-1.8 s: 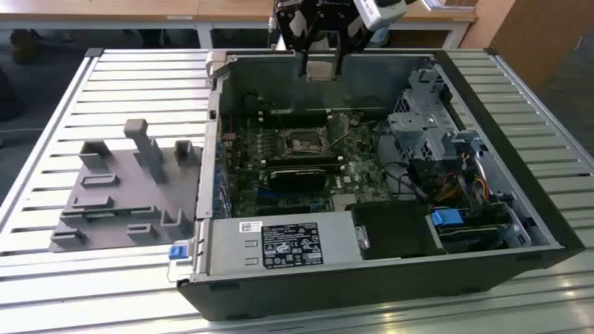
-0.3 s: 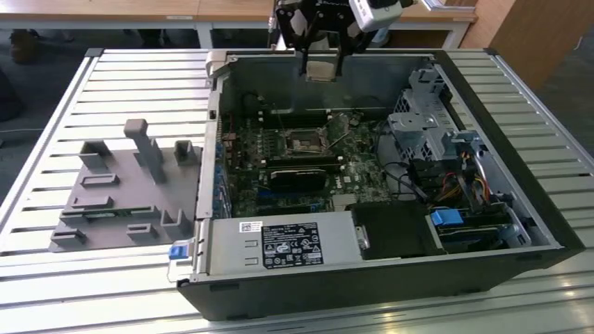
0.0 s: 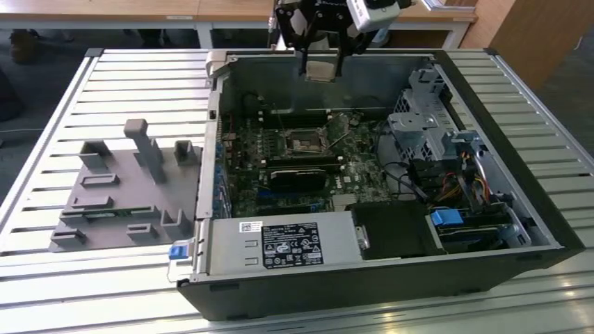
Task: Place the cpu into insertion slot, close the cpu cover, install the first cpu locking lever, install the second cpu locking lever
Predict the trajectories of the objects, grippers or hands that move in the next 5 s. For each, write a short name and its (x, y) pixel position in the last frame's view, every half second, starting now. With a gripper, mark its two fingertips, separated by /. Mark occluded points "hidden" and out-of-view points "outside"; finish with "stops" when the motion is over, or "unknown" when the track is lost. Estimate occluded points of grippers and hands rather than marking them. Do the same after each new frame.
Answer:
gripper: (333, 83)/(304, 80) (329, 83)/(301, 80) (329, 84)/(301, 81) (330, 86)/(301, 81) (330, 87)/(302, 81) (330, 87)/(302, 81) (330, 88)/(302, 81) (330, 89)/(302, 82) (330, 90)/(303, 82) stops

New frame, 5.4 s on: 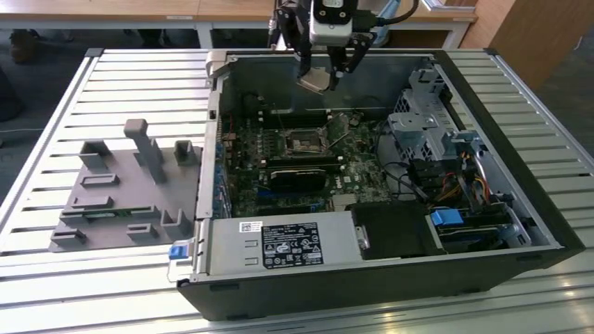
square silver CPU: (316, 80) (316, 81) (316, 82) (316, 84) (317, 85) (317, 86) (317, 87) (317, 89) (317, 90) stops
gripper: (330, 96)/(306, 85) (330, 98)/(308, 86) (330, 100)/(309, 86) (330, 101)/(310, 87) (330, 102)/(311, 87) (330, 104)/(312, 88) (329, 106)/(314, 89) (328, 108)/(315, 90) (328, 109)/(316, 92) stops

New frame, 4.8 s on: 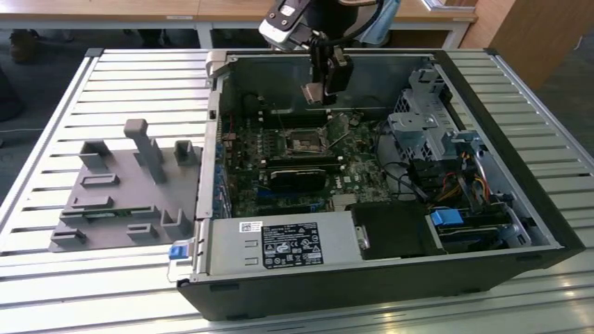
square silver CPU: (317, 93) (317, 96) (317, 99) (316, 102) (316, 105) (315, 108) (314, 111) (314, 113) (314, 114) stops
gripper: (327, 113)/(318, 94) (326, 114)/(319, 96) (324, 116)/(318, 98) (323, 120)/(317, 101) (322, 124)/(317, 105) (322, 127)/(316, 109) (321, 130)/(316, 112) (321, 131)/(316, 113) (320, 133)/(315, 115) stops

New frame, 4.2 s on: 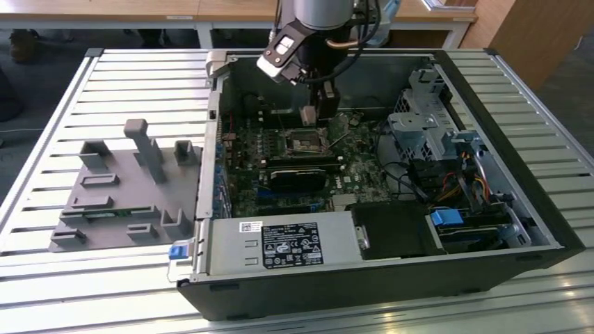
square silver CPU: (314, 115) (313, 117) (313, 119) (312, 121) (312, 123) (312, 124) (311, 126) (311, 127) stops
gripper: (320, 134)/(315, 116) (320, 135)/(315, 117) (319, 137)/(315, 119) (318, 140)/(314, 122) (318, 141)/(314, 124) (317, 143)/(313, 126) (317, 145)/(313, 127) stops

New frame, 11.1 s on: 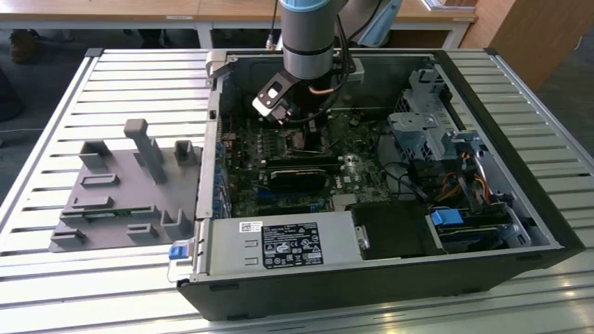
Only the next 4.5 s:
gripper: (309, 157)/(306, 140) (309, 159)/(306, 139) (309, 157)/(306, 138) (309, 154)/(306, 134) (308, 151)/(306, 136) (307, 147)/(306, 139) (307, 144)/(307, 143) stops

